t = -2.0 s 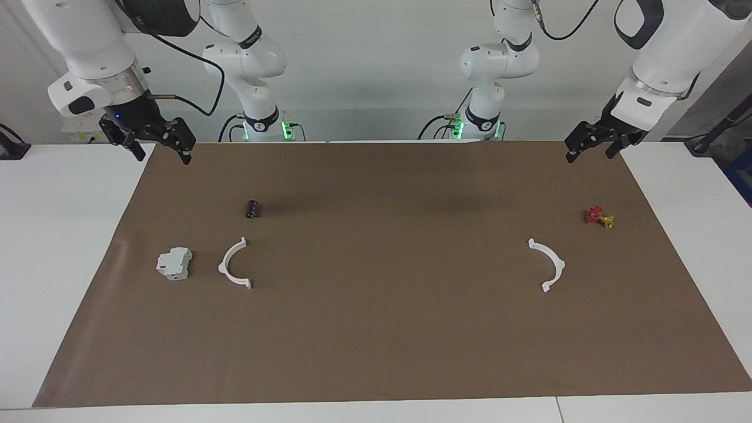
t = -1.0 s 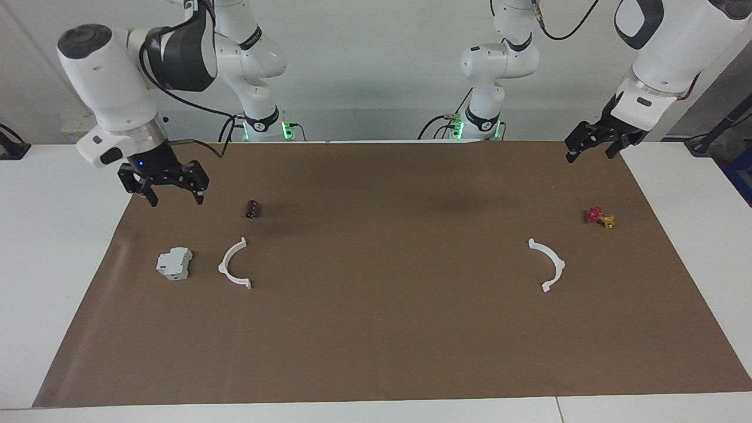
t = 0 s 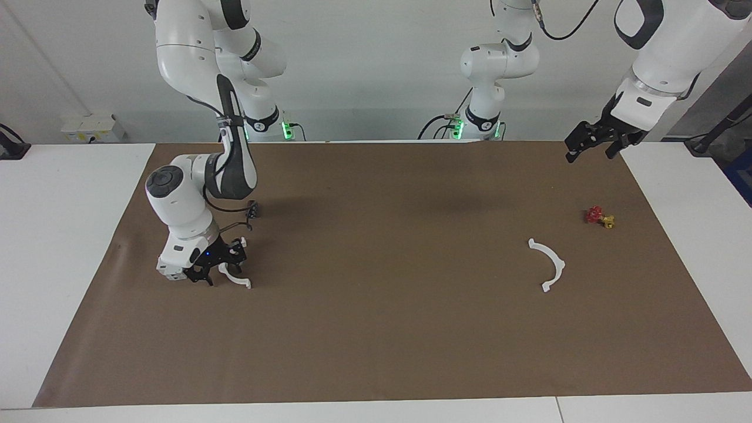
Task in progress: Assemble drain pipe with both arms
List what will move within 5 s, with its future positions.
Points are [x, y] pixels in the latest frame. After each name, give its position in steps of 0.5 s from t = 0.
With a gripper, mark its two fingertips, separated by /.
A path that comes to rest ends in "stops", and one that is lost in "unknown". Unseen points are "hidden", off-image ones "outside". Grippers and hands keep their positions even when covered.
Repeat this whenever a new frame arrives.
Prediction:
white half-ring pipe clamp: [235, 263] [234, 265] [264, 260] [335, 257] [371, 254] stops
robot's left gripper: [573, 158]/[609, 154] [573, 158]/[609, 154] [573, 158]/[609, 154] [572, 158]/[609, 154] [572, 158]/[609, 154] [563, 159]/[601, 155] [560, 159]/[599, 156] [559, 159]/[597, 156] [575, 170]/[611, 164] [561, 200]/[591, 192] [561, 232]/[585, 219]
robot's right gripper: [211, 282]/[237, 270] [224, 277]/[227, 276] [252, 272]/[254, 271] [335, 272]/[337, 270] [366, 264]/[368, 263] [362, 264]/[364, 263] [362, 265]/[365, 263] [355, 265]/[379, 254] [283, 251]/[321, 244] [190, 226]/[230, 230] [149, 180]/[190, 185]

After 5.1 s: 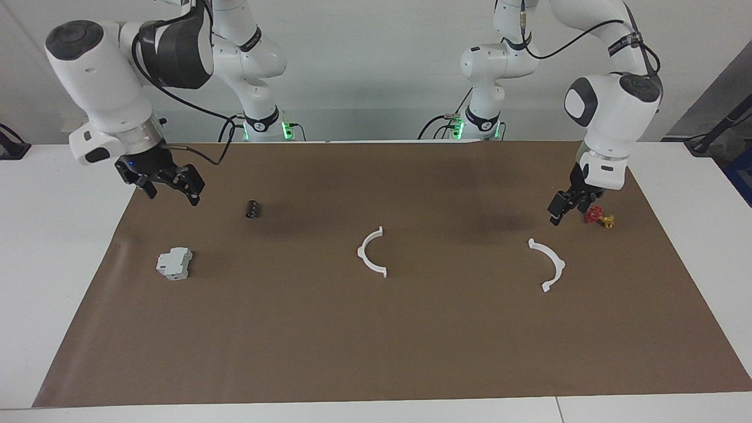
white half-ring pipe clamp: [548, 264] [548, 264] [548, 264] [547, 264] [535, 260] [505, 252] [479, 247] [442, 251] [418, 253] [410, 251] [403, 250]
robot's left gripper: [566, 236]/[588, 223] [553, 259]/[573, 245] [546, 258]/[566, 245] [550, 256]/[555, 253] [553, 253]/[555, 252] [519, 242]/[521, 241] [484, 238]/[486, 237] [438, 242]/[441, 241] [416, 242]/[418, 241] [408, 240]/[410, 239] [403, 240]/[405, 239]
robot's right gripper: [147, 170]/[189, 174] [157, 163]/[200, 164] stops

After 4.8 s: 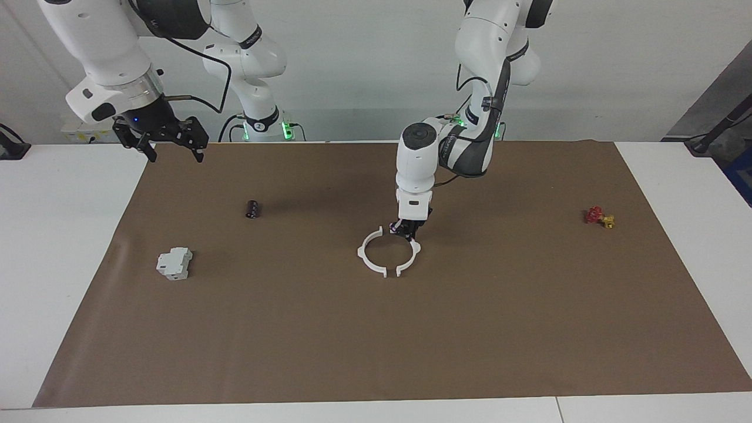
robot's left gripper: [406, 241]/[408, 240] [401, 240]/[403, 239] [400, 240]/[402, 239] [399, 240]/[401, 239] [396, 243]/[405, 238] [395, 244]/[419, 229] [468, 204]/[502, 194] [525, 147]/[564, 146] [549, 136]/[590, 136] [541, 150]/[582, 154] [552, 149]/[592, 152]

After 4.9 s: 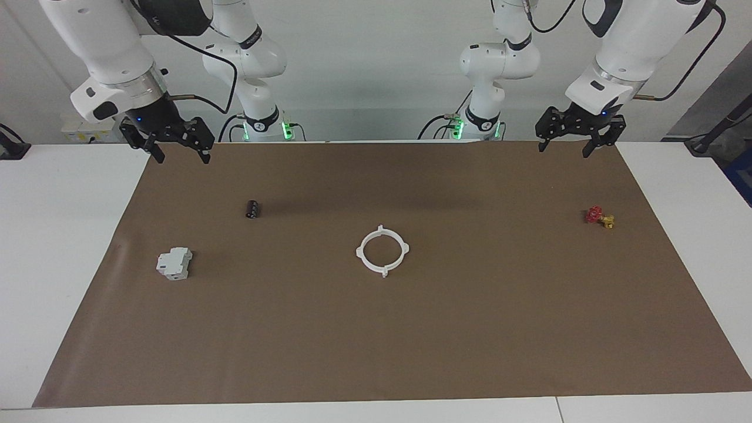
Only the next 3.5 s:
robot's left gripper: [545, 148]/[586, 153] [545, 159]/[585, 162] [541, 164]/[581, 166] [539, 171]/[577, 173] [539, 171]/[578, 173] [539, 170]/[578, 172] [545, 158]/[584, 159] [546, 153]/[586, 155]

